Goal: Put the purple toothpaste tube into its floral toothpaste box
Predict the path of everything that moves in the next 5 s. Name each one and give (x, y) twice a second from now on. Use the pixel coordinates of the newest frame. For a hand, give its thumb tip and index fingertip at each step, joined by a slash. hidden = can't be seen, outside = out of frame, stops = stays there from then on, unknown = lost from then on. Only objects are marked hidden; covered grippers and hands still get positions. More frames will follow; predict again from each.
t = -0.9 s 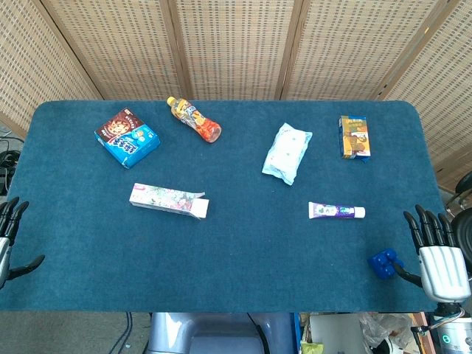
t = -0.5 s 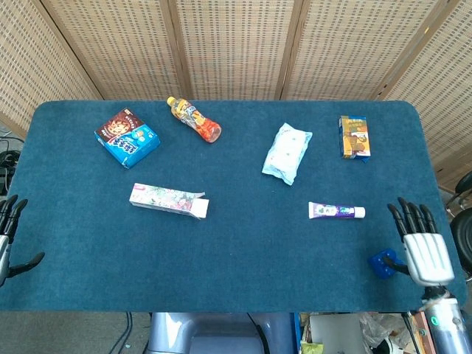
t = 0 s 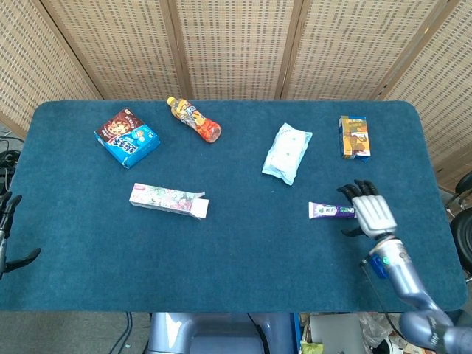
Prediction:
purple toothpaste tube: (336, 211) (336, 211) (336, 211) (335, 212) (334, 212) (330, 217) (332, 220) (338, 220) (341, 210) (331, 185) (319, 179)
floral toothpaste box: (168, 201) (168, 201) (168, 201) (168, 201) (168, 201) (168, 201) (168, 201) (169, 202) (187, 187) (229, 184) (256, 182)
left robot hand: (41, 249)/(21, 196) (38, 246)/(18, 193) (39, 244)/(19, 192) (42, 245)/(24, 192) (61, 231)/(60, 179) (100, 217)/(116, 171) (142, 210)/(162, 168) (157, 213)/(171, 180) (178, 203)/(182, 173) (218, 201)/(221, 170) (248, 199)/(250, 167)
right robot hand: (342, 232)/(337, 190) (332, 223)/(328, 194) (340, 222)/(336, 199) (344, 222)/(341, 203) (343, 222)/(341, 204) (339, 226)/(337, 208) (340, 228)/(338, 211) (347, 229)/(345, 211) (350, 219)/(349, 201) (339, 195)/(336, 174) (327, 188)/(318, 166)

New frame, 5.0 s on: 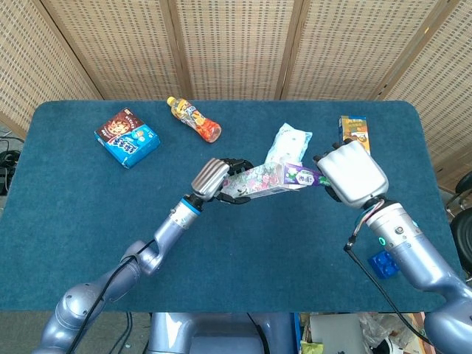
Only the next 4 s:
purple toothpaste tube: (318, 179) (316, 181) (299, 190) hidden hidden hidden hidden hidden hidden
floral toothpaste box: (257, 181) (259, 185) (262, 190) (266, 191) (263, 191) (233, 197) (199, 209) (193, 214) (192, 214)
left robot hand: (250, 199)/(252, 167) (252, 202)/(254, 170) (255, 206)/(260, 176) (262, 208)/(266, 176) (258, 209)/(261, 177) (223, 212)/(230, 183) (185, 220)/(198, 194) (169, 221)/(185, 188) (156, 217)/(170, 172)
right robot hand: (327, 188)/(317, 165) (323, 190)/(312, 169) (306, 198)/(294, 177) (292, 192)/(274, 151) (300, 180)/(278, 125) (351, 181)/(337, 126) (389, 213)/(386, 160) (387, 232)/(387, 181) (386, 238)/(390, 187)

